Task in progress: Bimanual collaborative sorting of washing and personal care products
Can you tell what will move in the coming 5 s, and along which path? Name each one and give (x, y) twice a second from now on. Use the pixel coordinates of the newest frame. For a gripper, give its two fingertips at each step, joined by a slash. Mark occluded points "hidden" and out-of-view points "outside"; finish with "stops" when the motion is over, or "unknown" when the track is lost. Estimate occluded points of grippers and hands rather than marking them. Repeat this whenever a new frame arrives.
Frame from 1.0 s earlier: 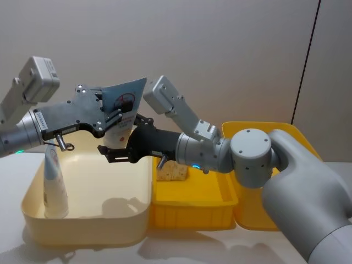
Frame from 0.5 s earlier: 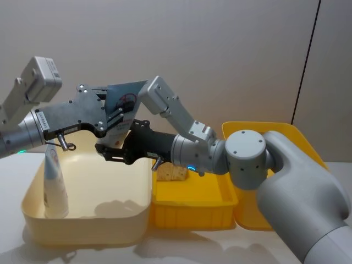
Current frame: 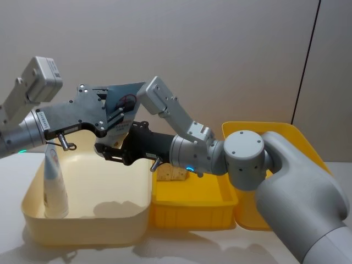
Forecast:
blue and white facial cleanser tube: (119, 117) (119, 117) (119, 117) (137, 109) (180, 96) (231, 80) (281, 74) (289, 85) (275, 117) (260, 155) (256, 174)
patterned pocket tissue pack: (251, 171) (251, 171) (251, 171) (251, 171) (251, 171) (251, 171) (251, 171) (251, 171) (250, 171) (246, 171) (241, 170)
robot's left gripper: (127, 91)/(132, 100) (127, 91)/(132, 100) (126, 85)/(136, 105) (121, 77)/(140, 113) stops
robot's right gripper: (96, 145)/(110, 126) (96, 145)/(109, 126) (96, 145)/(109, 127) (115, 136)/(129, 118) (157, 118)/(173, 102) (209, 101)/(226, 87) (259, 99)/(278, 88) (272, 110)/(290, 102) (261, 127)/(277, 119) (248, 138)/(268, 130) (247, 142)/(266, 134)

